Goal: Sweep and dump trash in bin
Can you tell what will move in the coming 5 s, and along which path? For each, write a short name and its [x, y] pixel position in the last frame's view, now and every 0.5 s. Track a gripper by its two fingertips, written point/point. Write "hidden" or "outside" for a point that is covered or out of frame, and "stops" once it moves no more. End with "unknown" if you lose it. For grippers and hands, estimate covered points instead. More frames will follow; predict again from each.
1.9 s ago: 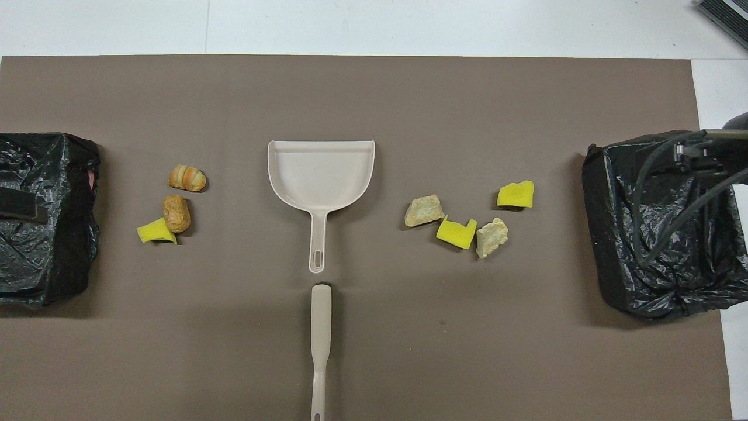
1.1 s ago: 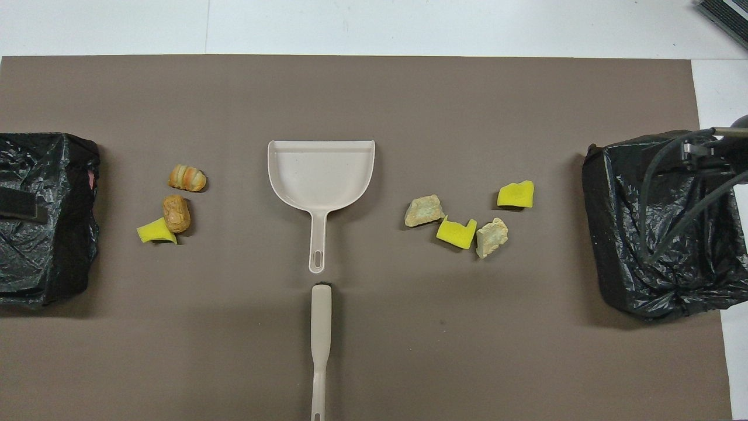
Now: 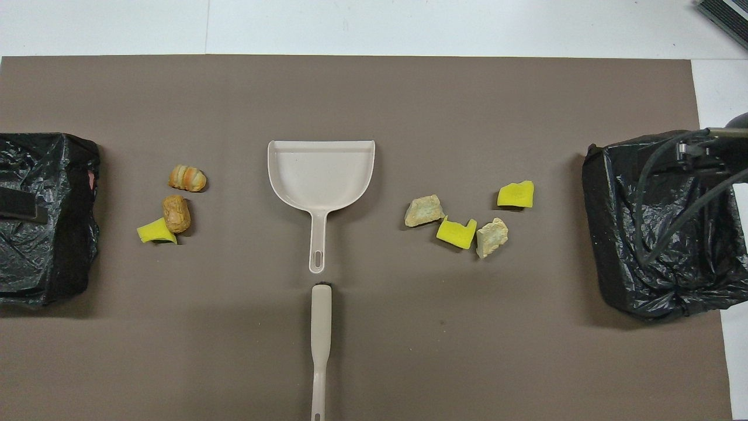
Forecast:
beige dustpan: [321, 184] [321, 184] [321, 184] [321, 184] [321, 184] [321, 184] [321, 184] [321, 184] [319, 184] [313, 176] [309, 162]
robot's left gripper: [36, 216]/outside [36, 216]/outside [36, 216]/outside [36, 216]/outside [36, 216]/outside [36, 216]/outside [36, 216]/outside [36, 216]/outside [37, 219]/outside [46, 225]/outside [87, 272]/[16, 278]
robot's right gripper: [703, 178]/[636, 173] [699, 182]/[633, 176] [694, 183]/[628, 178] [626, 178]/[560, 178] [475, 167]/[418, 163] [385, 189]/[337, 186] [340, 217]/[300, 217] [333, 217]/[305, 218] [322, 226]/[306, 226] [322, 219]/[307, 221] [336, 200]/[322, 207]

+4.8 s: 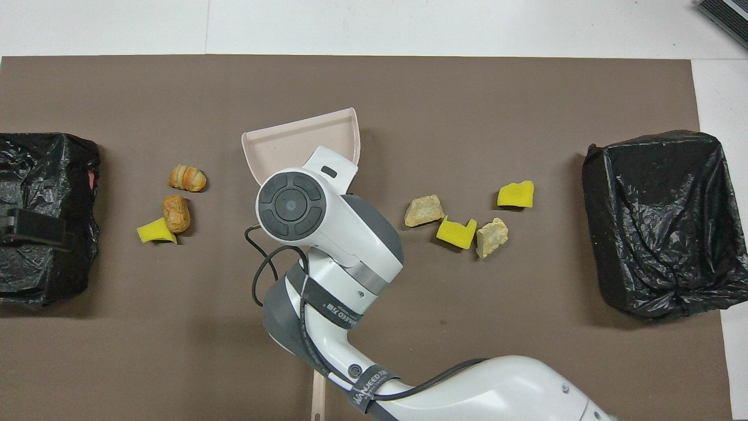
beige dustpan: [307, 163] [311, 161] [332, 169] [347, 179] [347, 193] [345, 205] [338, 210] stops
beige hand brush: [320, 347] [320, 347] [320, 347] [320, 347] [320, 347] [320, 347] [320, 347] [320, 347] [297, 333] [236, 292] [138, 250]
robot's left gripper: [65, 245]/outside [134, 311]/[68, 313] [244, 331]/[187, 330] [316, 362]/[265, 359] [340, 380]/[293, 375] [344, 386]/[298, 382] [345, 390]/[300, 385] [334, 389]/[309, 386] [311, 377]/[298, 376] [247, 330]/[232, 331] [140, 284]/[125, 287]
robot's right gripper: [327, 208]/[312, 213] [358, 193]/[346, 203] [382, 179]/[376, 193] [401, 171]/[400, 186] [400, 177]/[401, 192] [390, 189]/[392, 203] [385, 192]/[387, 206] [384, 191]/[387, 210] [384, 191]/[387, 210] [389, 190]/[391, 203] [389, 190]/[391, 203]

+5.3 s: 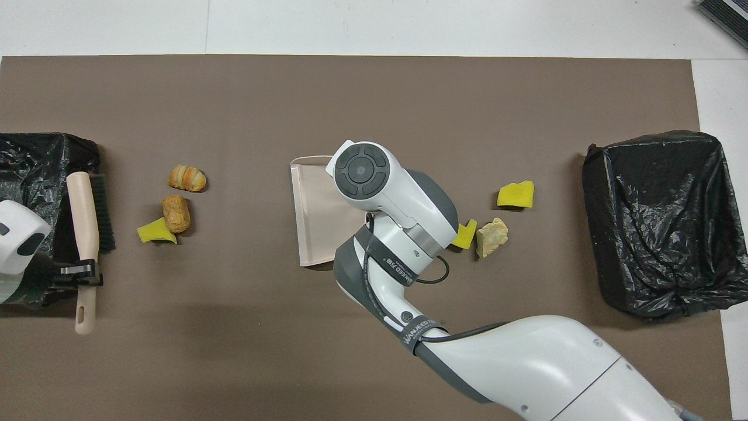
beige hand brush: [89, 241] [121, 241] [167, 237] [232, 233] [266, 235] [239, 224] [176, 189] [198, 183] [227, 207] [252, 234] [278, 249]
striped bread roll: [187, 178] [187, 178] [190, 177] [233, 163] [241, 161] [241, 161] [241, 161] [245, 164] [263, 180] [286, 199] [306, 202]
brown oval nugget: [176, 213] [176, 213] [198, 207] [248, 183] [272, 173] [275, 175] [275, 175] [277, 177] [288, 186] [305, 195] hidden
yellow-green sponge wedge: [155, 232] [151, 230] [187, 230] [258, 221] [295, 213] [305, 210] [303, 211] [301, 214] [304, 214] [311, 220] [322, 230]
robot's left gripper: [91, 279]/[76, 282] [124, 274]/[110, 277] [173, 269]/[161, 272] [245, 258]/[234, 262] [284, 265]/[272, 267] [228, 262]/[215, 260] [160, 219]/[147, 215] [182, 212]/[171, 208] [215, 244]/[204, 240] [243, 270]/[232, 266] [274, 284]/[263, 282]
robot's right gripper: [389, 190]/[391, 204] [387, 192]/[388, 205] [382, 198]/[383, 212] [381, 197]/[382, 211] [381, 197]/[382, 210] [381, 197]/[381, 211] [378, 202]/[379, 216] [376, 203]/[376, 217] [377, 202]/[378, 216] stops

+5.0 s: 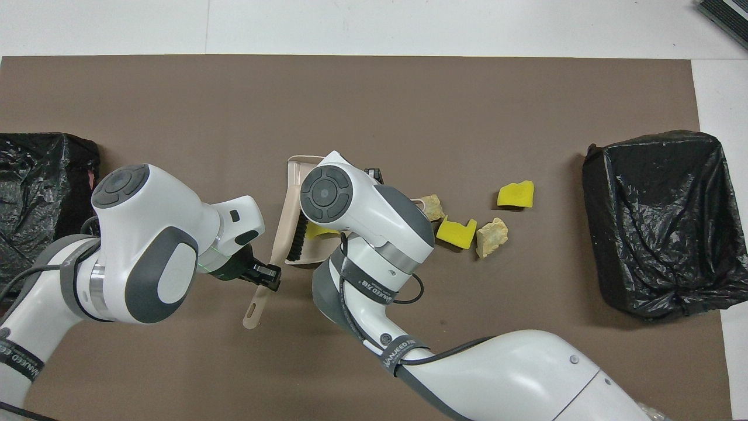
beige dustpan: [328, 210] [334, 206] [357, 184] [440, 169] [553, 170] [671, 198] [690, 218] [696, 218] [695, 213] [700, 204] [700, 190]
beige hand brush: [279, 249] [260, 254] [233, 286] [278, 323] [303, 336] [311, 337] [313, 340] stops
striped bread roll: [306, 202] [305, 197] [328, 177] [409, 163] [526, 167] [650, 197] [665, 220] [638, 223] [626, 221] stops
brown oval nugget: hidden hidden [361, 179] [446, 163] [563, 165] [683, 191] [704, 207] [678, 208] [643, 225] [653, 225] [653, 225]
yellow-green sponge wedge: [321, 230] [327, 223] [349, 203] [434, 191] [550, 195] [671, 222] [696, 238] [685, 240] [670, 243] [660, 242] [639, 253]
robot's left gripper: [273, 284]/[262, 281] [249, 291]/[238, 289] [233, 322]/[218, 322] [291, 369]/[277, 370] [314, 378]/[300, 379] [318, 370]/[306, 371] [323, 368]/[302, 370] [332, 343]/[286, 351] [283, 296]/[234, 309] [216, 269]/[163, 280] [155, 245]/[96, 259]
robot's right gripper: [381, 199]/[381, 214] [388, 195]/[388, 209] [414, 173]/[414, 188] [505, 155]/[505, 172] [656, 152]/[657, 169] outside outside outside outside outside outside

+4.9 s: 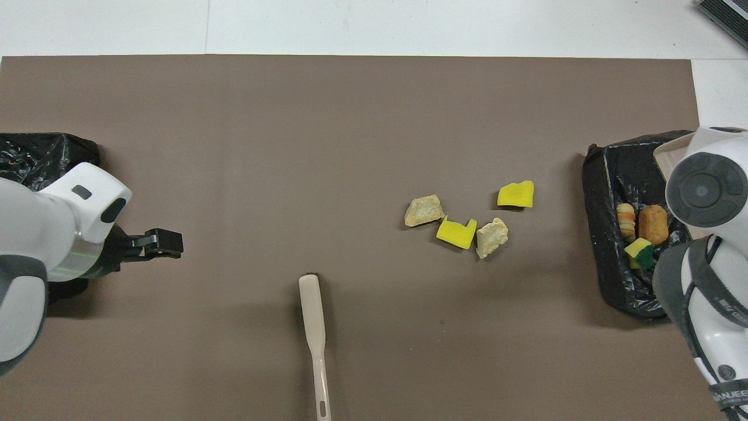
beige dustpan: [704, 194] [686, 177] [623, 151] [507, 120] [409, 104] [343, 115] [312, 145] [305, 160] stops
robot's left gripper: [171, 250]/[114, 264] [107, 234]/[47, 248] [107, 226]/[46, 236] [124, 218]/[64, 227] [141, 211]/[82, 220] [115, 205]/[57, 219] [99, 209]/[40, 225] [76, 209]/[12, 225] [63, 208]/outside [46, 210]/outside [44, 210]/outside
robot's right gripper: outside outside [708, 158]/[700, 177] [557, 150]/[543, 163] [431, 147]/[416, 153] [350, 172]/[335, 174] [318, 202]/[303, 202] [318, 207]/[300, 208] [319, 197]/[276, 199] [318, 269]/[274, 274] [342, 346]/[300, 353]

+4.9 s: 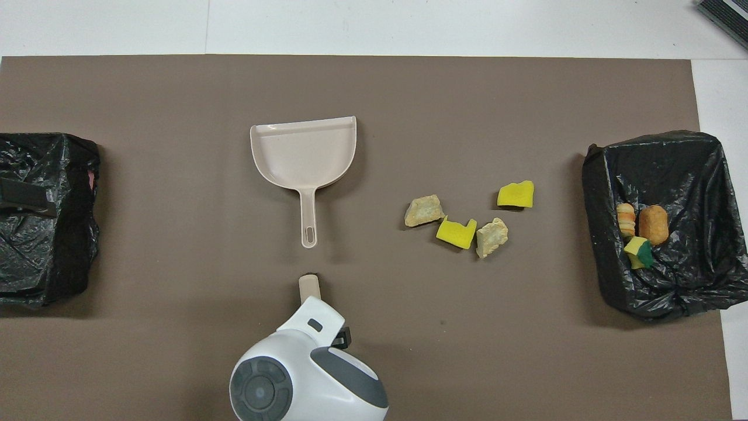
beige hand brush: [316, 341] [316, 341] [316, 341] [318, 338] [353, 331] [433, 312] [491, 291] [493, 286] [464, 264] [457, 222] [472, 198]
pale beige chunk: [424, 210] [424, 210] [424, 210] [424, 210] [424, 210] [424, 210] [424, 210] [424, 210] [413, 202] [394, 188] [392, 188]
notched yellow sponge piece: [456, 233] [456, 233] [456, 233] [456, 233] [456, 233] [456, 233] [456, 233] [452, 232] [435, 221] [418, 197] [420, 192]
pale beige chunk: [492, 236] [492, 236] [492, 236] [492, 236] [492, 236] [492, 236] [492, 236] [486, 235] [462, 216] [438, 177] [431, 163]
robot's left gripper: [44, 210]/outside [44, 210]/outside [44, 210]/outside [44, 210]/outside [44, 210]/outside [44, 210]/outside [44, 211]/outside [147, 191]/[84, 196] [284, 199]/[234, 201] [320, 216]/[276, 215] [321, 224]/[279, 222]
robot's right gripper: [335, 331]/[292, 339] [340, 383]/[298, 391] [336, 391]/[306, 398] [327, 393]/[315, 395] [349, 394]/[335, 393] [429, 370]/[415, 366] [479, 341]/[466, 334] [475, 336]/[463, 330] [445, 310]/[433, 304] [414, 253]/[403, 247] [444, 241]/[432, 235]

